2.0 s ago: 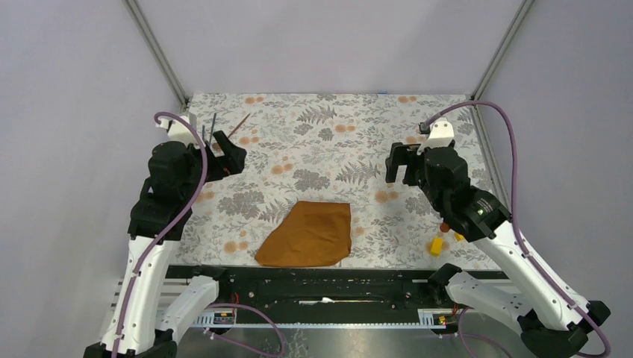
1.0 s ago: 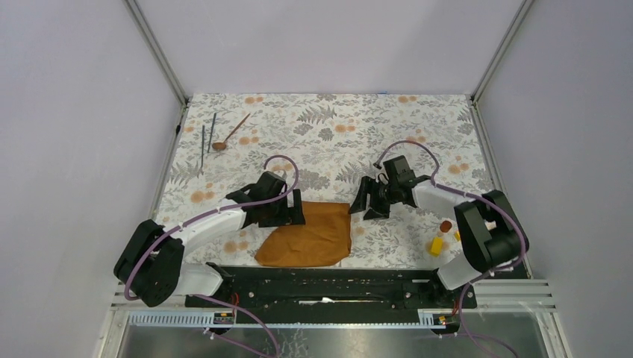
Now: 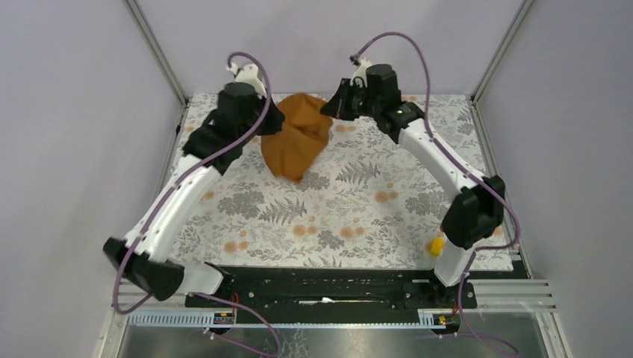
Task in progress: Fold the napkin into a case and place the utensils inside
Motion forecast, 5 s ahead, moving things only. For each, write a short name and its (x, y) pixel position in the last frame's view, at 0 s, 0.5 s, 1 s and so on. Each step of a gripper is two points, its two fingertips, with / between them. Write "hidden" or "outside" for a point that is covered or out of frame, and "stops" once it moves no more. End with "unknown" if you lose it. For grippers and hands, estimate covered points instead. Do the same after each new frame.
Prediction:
orange-brown cloth napkin: (296, 136) (299, 166) (301, 179) (301, 179) (301, 179) (301, 179) (302, 144) (306, 90) (318, 170) (326, 207) (326, 210)
robot's left gripper: (284, 117)/(284, 117) (272, 226)/(295, 225) (257, 187)/(284, 180) (248, 216)/(265, 203) (257, 211)/(268, 199) (260, 207)/(261, 207) (249, 138)/(249, 138) (223, 71)/(223, 71) (246, 221)/(248, 219) (238, 191)/(260, 173) (269, 169)/(287, 154)
robot's right gripper: (322, 111)/(322, 111) (358, 202)/(382, 204) (333, 155)/(354, 161) (334, 154)/(351, 158) (336, 157)/(348, 162) (338, 161)/(338, 161) (354, 110)/(354, 110) (389, 54)/(389, 54) (381, 221)/(382, 223) (376, 165)/(396, 174) (365, 147)/(382, 155)

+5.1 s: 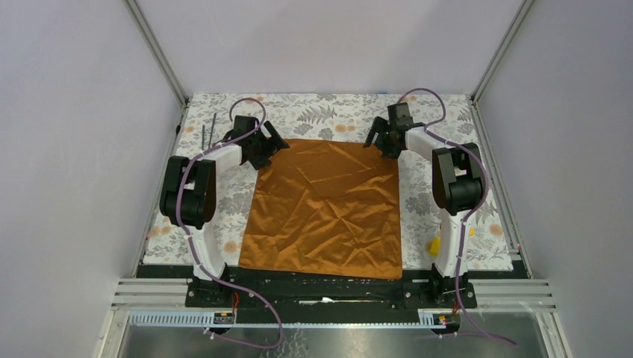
orange-brown cloth napkin: (326, 210) (328, 187) (335, 179) (335, 179) (335, 179) (335, 179) (336, 181) (336, 181) (336, 181) (336, 181) (335, 173)
robot's left gripper: (271, 162)/(288, 147) (276, 139)/(289, 122) (274, 138)/(289, 122) (257, 165)/(277, 151) (254, 208)/(274, 192) (253, 214)/(273, 198) (246, 230)/(267, 211) (254, 242)/(267, 230) (255, 242)/(267, 230) (260, 239)/(267, 231) (259, 229)/(259, 229)
robot's right gripper: (365, 147)/(383, 155) (371, 125)/(387, 135) (373, 120)/(393, 128) (389, 159)/(412, 174) (402, 226)/(416, 237) (405, 229)/(416, 238) (409, 235)/(409, 235) (409, 235)/(409, 235) (406, 234)/(406, 234) (404, 233)/(404, 233) (403, 227)/(403, 227)

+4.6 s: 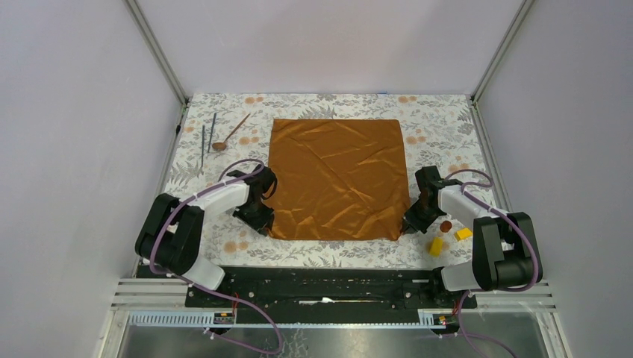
orange-brown cloth napkin: (336, 181) (334, 171) (335, 166) (339, 168) (339, 168) (333, 148) (321, 112) (326, 128) (344, 161) (355, 170) (361, 165)
robot's left gripper: (264, 236)/(267, 232) (261, 204)/(261, 204) (217, 123)/(217, 123) (260, 84)/(260, 84) (284, 115)/(284, 115) (289, 112)/(289, 112) (211, 43)/(211, 43) (206, 56)/(206, 56) (281, 93)/(281, 93) (296, 115)/(296, 115) (293, 135)/(293, 135)
robot's right gripper: (403, 232)/(403, 232) (403, 206)/(403, 206) (438, 150)/(438, 150) (433, 106)/(433, 106) (406, 130)/(406, 130) (406, 126)/(406, 126) (449, 85)/(449, 85) (464, 90)/(464, 90) (428, 116)/(428, 116) (415, 117)/(415, 117) (428, 136)/(428, 136)

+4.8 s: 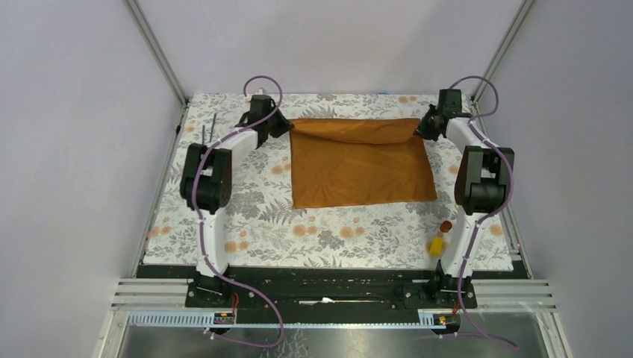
orange-brown cloth napkin: (361, 163) (362, 169) (364, 174) (364, 175) (363, 176) (363, 177) (362, 178) (362, 178) (361, 178) (360, 179) (356, 181)
robot's left gripper: (292, 125)/(292, 125) (303, 173)/(303, 173) (302, 182)/(302, 182) (301, 201)/(301, 201) (300, 201)/(300, 201) (299, 206)/(299, 206) (295, 210)/(299, 208) (291, 209)/(304, 201) (298, 209)/(312, 201) (293, 208)/(307, 199) (281, 206)/(298, 197)
robot's right gripper: (416, 133)/(416, 133) (430, 154)/(430, 154) (434, 167)/(434, 167) (435, 181)/(435, 181) (435, 186)/(435, 186) (435, 188)/(435, 188) (435, 187)/(438, 190) (425, 170)/(443, 182) (417, 174)/(434, 187) (418, 181)/(435, 195) (420, 184)/(436, 196)

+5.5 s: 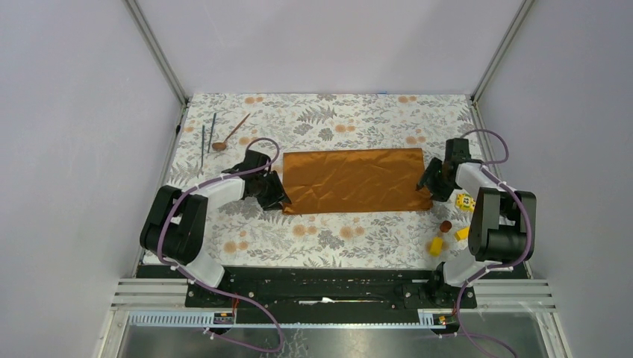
robot's left gripper: (281, 207)/(289, 203) (280, 190)/(299, 177) (303, 156)/(318, 143) (290, 153)/(303, 138) (292, 144)/(306, 128) (284, 149)/(297, 133) (276, 151)/(290, 134) (288, 131)/(308, 121) (283, 133)/(304, 123) stops
robot's right gripper: (417, 189)/(430, 197) (395, 145)/(412, 157) (385, 130)/(395, 145) (401, 131)/(409, 146) (397, 126)/(407, 140) (393, 135)/(402, 150) (399, 138)/(415, 152) (406, 163)/(421, 167) (402, 175)/(419, 178) (399, 179)/(418, 182) (401, 180)/(420, 183)

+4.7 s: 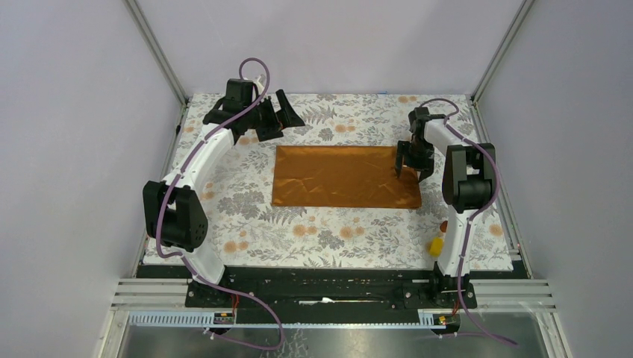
robot's right gripper: (399, 178)/(419, 181) (401, 181)/(418, 183) (412, 183)/(412, 183) (434, 179)/(434, 179) (417, 170)/(417, 170) (356, 172)/(356, 172) (328, 177)/(328, 177) (316, 178)/(316, 178) (313, 178)/(313, 178) stops

